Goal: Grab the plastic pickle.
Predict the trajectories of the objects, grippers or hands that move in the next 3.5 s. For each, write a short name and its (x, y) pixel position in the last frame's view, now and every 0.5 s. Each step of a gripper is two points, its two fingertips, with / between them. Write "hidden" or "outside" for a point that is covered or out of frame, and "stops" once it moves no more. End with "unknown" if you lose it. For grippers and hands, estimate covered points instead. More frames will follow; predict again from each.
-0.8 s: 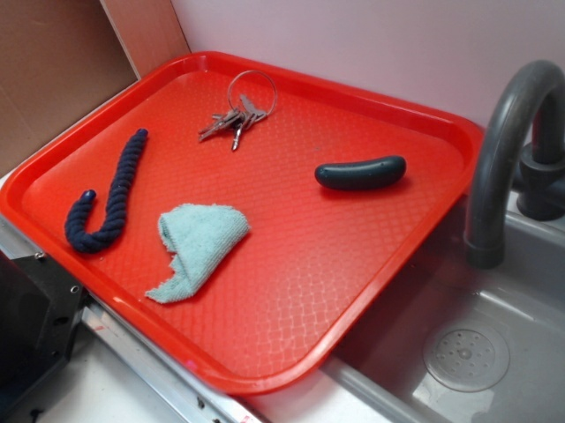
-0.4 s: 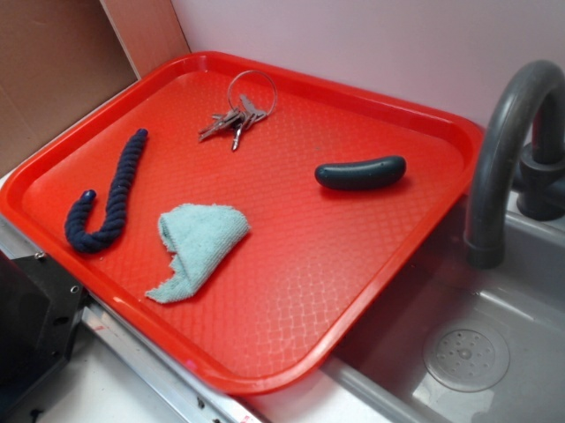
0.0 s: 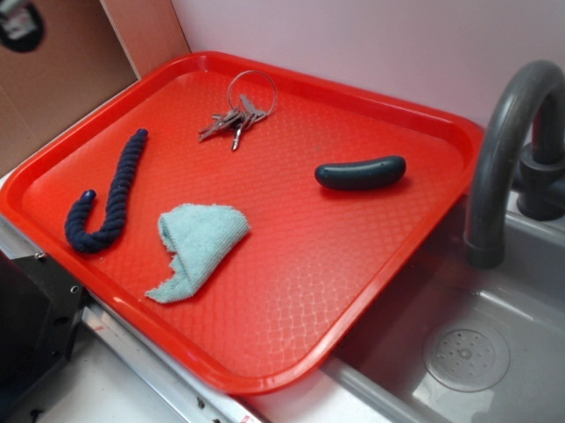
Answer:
dark green plastic pickle: (361, 174) (361, 174) (361, 174) (361, 174) (361, 174) (361, 174) (361, 174) (302, 161)
robot's right gripper: outside/(35, 35) (106, 25)/(127, 59) (213, 65)/(224, 113) (289, 105)/(301, 158) (342, 148)/(352, 197) (362, 159)/(373, 206) (365, 165)/(372, 196) (270, 112)/(288, 135)

